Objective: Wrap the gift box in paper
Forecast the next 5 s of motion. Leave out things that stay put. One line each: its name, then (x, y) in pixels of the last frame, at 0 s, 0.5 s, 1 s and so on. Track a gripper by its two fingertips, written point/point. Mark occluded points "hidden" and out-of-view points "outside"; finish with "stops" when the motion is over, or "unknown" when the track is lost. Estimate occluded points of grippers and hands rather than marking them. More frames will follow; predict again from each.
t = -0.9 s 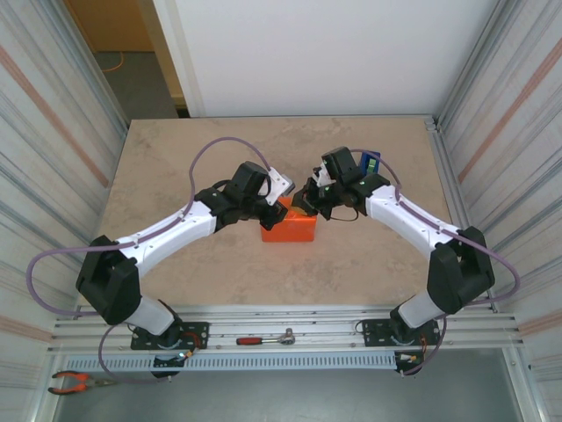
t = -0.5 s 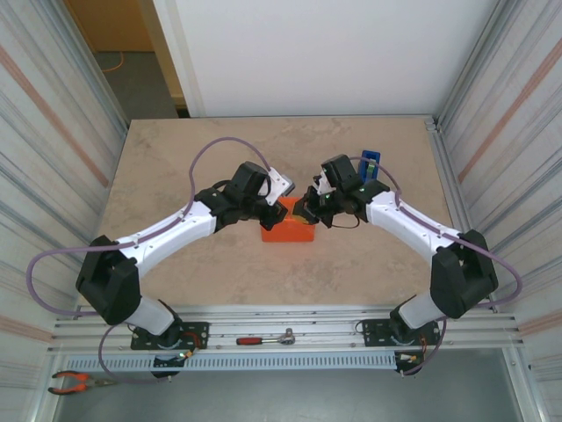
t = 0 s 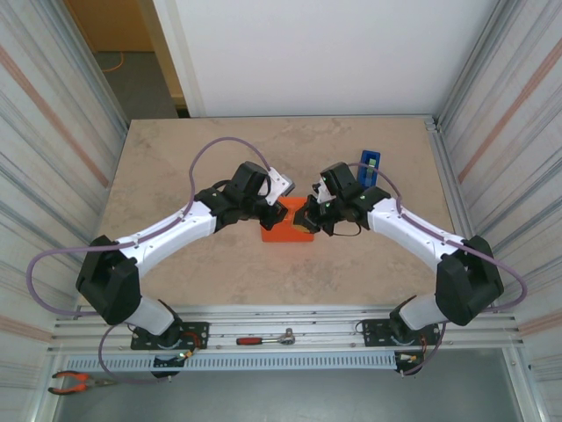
robot's left gripper: (285, 212)/(286, 213) (285, 211)/(286, 212) (285, 211)/(286, 212) (286, 211)/(287, 212) (286, 211)/(287, 212) (286, 211)/(287, 212) (286, 211)/(287, 212) (286, 211)/(287, 212) (286, 211)/(287, 212) (283, 205)/(291, 211) (249, 182)/(272, 192)
robot's right gripper: (292, 225)/(293, 225) (290, 228)/(290, 228) (290, 227)/(291, 227) (298, 233)/(299, 233) (300, 217)/(301, 217) (292, 214)/(292, 214) (290, 216)/(290, 216) (290, 226)/(290, 227) (291, 224)/(292, 224) (302, 229)/(302, 229) (306, 234)/(321, 241)

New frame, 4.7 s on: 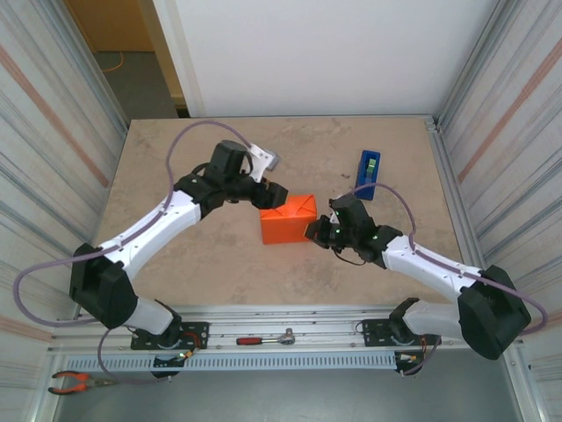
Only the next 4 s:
orange wrapped gift box: (289, 219) (289, 219) (288, 216) (286, 200) (284, 184) stops
robot's left gripper: (275, 187)/(288, 194) (239, 205)/(263, 214) (245, 242)/(271, 249) (241, 195)/(267, 196) (189, 171)/(219, 169) (157, 187)/(190, 186) (166, 199)/(197, 199) (172, 196)/(201, 198) (173, 195)/(202, 197)
robot's right gripper: (305, 232)/(306, 232) (311, 236)/(329, 242) (309, 234)/(328, 239) (307, 194)/(323, 202) (337, 174)/(362, 187) (378, 174)/(409, 185) (379, 197)/(409, 203) stops

